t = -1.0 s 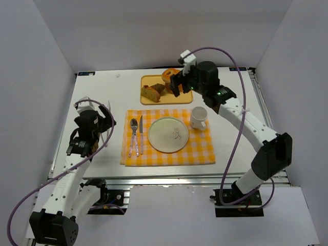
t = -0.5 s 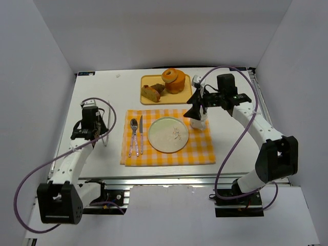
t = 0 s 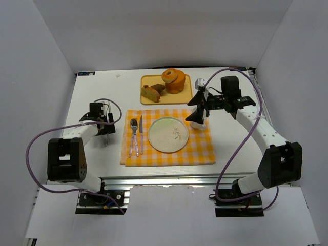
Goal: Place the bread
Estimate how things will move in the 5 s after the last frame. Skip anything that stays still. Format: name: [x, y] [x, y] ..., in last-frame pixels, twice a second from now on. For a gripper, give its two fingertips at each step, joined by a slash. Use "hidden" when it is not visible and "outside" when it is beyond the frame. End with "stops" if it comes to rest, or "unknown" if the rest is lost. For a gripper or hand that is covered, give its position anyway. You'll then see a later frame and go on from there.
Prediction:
metal tongs: [105, 122] [103, 122] [108, 116] [138, 91] [155, 83] [153, 82] [151, 82] [153, 82] [154, 83] [155, 85] [156, 85]
robot's left gripper: [96, 134]/[110, 131] [97, 129]/[108, 127] [104, 125]/[105, 124] [140, 96]/[143, 95] [152, 89]/[157, 87] [150, 87]/[155, 84] [149, 89]/[154, 85] [151, 88]/[156, 84] [151, 89]/[156, 85] [152, 93]/[157, 88] [154, 91]/[158, 86]
robot's right gripper: [185, 119]/[187, 105] [188, 117]/[191, 103] [190, 115]/[193, 102] [195, 112]/[199, 99] [197, 112]/[201, 99] stops

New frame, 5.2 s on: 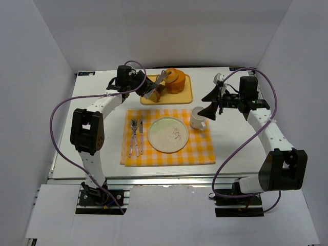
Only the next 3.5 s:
metal tongs: [156, 85] [154, 88] [151, 93] [148, 121] [149, 137] [136, 125] [115, 116] [107, 120]
bagel: [171, 75] [172, 77] [173, 79] [170, 110] [171, 131] stops
robot's left gripper: [155, 90]/[158, 86] [156, 90]/[157, 88] [150, 98]/[152, 97] [146, 132]/[148, 131] [144, 143]/[149, 142] [142, 128]/[145, 127] [105, 120]/[113, 119] [100, 126]/[110, 126]
robot's right gripper: [197, 113]/[202, 100] [197, 113]/[201, 100] [198, 115]/[202, 101] [199, 118]/[202, 102] [198, 118]/[202, 102] [198, 117]/[202, 103] [198, 112]/[204, 100] [200, 108]/[208, 97]

